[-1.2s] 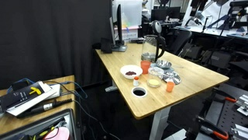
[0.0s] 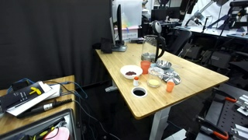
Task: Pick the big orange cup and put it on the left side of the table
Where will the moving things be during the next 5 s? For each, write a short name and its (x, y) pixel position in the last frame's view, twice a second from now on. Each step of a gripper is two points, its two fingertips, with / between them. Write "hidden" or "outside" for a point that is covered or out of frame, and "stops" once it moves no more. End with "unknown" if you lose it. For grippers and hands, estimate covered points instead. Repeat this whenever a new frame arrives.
gripper: (188, 13)/(181, 19) (182, 15)/(176, 20) (180, 18)/(172, 22) (171, 30)/(160, 31) (170, 30)/(158, 31) (165, 32)/(153, 32) (163, 43)/(151, 42) (157, 50)/(146, 49) (159, 53)/(148, 54) (159, 60)/(147, 61) (158, 63)/(147, 63)

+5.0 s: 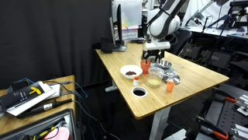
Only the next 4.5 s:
big orange cup: (145, 67) (145, 67) (145, 67) (143, 57) (149, 49) (166, 49) (182, 56) (190, 66) (190, 69) (189, 70)
gripper: (158, 63)/(147, 63) (154, 64)/(145, 64) (151, 65)/(148, 65) (147, 57)/(146, 57) (153, 46)/(153, 46) (173, 46)/(172, 46) (189, 55)/(188, 55) (197, 64)/(196, 64) (196, 67)/(194, 66) (198, 67)/(190, 65)

